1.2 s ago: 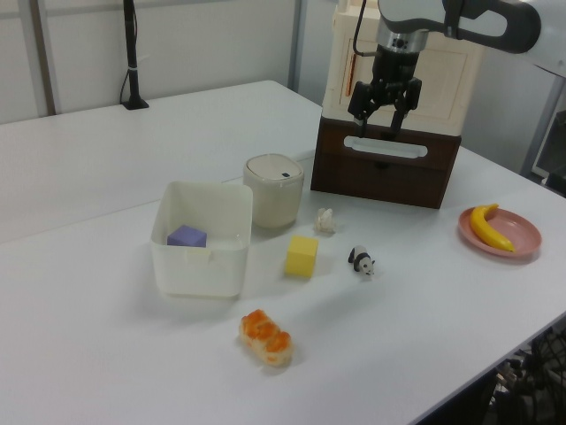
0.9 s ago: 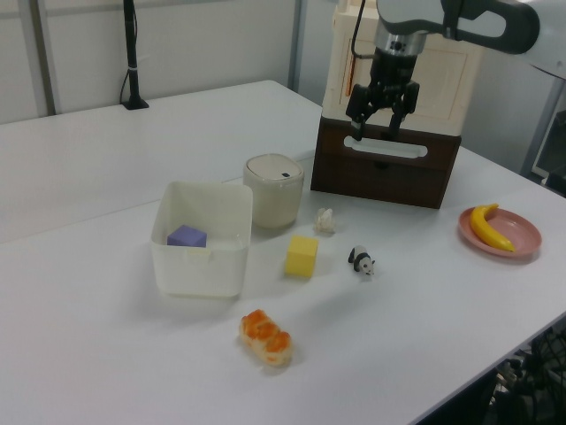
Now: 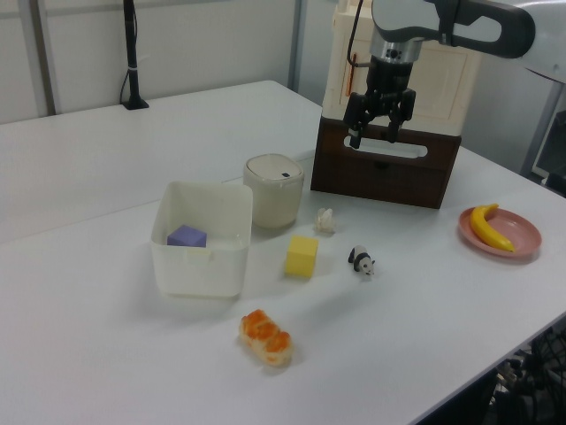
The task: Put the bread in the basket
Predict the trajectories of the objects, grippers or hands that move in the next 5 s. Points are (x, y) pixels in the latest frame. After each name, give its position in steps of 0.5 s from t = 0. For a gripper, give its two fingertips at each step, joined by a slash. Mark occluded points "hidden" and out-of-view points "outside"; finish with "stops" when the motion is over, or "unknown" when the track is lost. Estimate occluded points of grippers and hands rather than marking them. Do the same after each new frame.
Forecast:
gripper: (390, 142)/(356, 148) (389, 143)/(356, 149) (389, 143)/(356, 149) (389, 144)/(356, 150) (389, 145)/(356, 151) (387, 152)/(354, 158) (375, 171)/(343, 180) (348, 202)/(319, 216) (299, 260)/(273, 284) (282, 315)/(257, 347) (274, 338)/(261, 356)

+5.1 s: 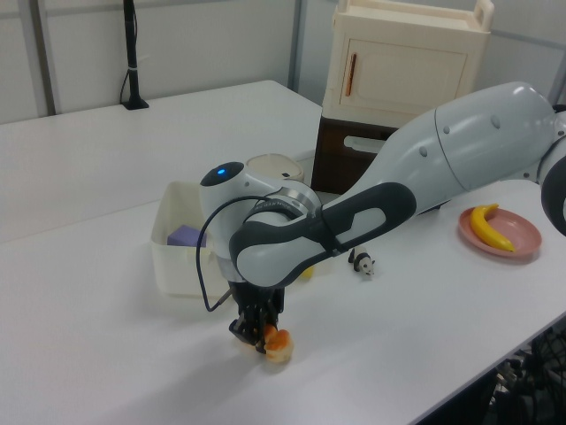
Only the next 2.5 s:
orange-topped bread roll: (265, 339) (256, 269) (235, 193) (225, 207) (218, 238) (223, 239)
gripper: (273, 339)/(261, 354) (264, 288)/(256, 295) (242, 197)/(236, 197) (235, 198)/(203, 194) (306, 191)/(268, 198) (372, 154)/(339, 166)

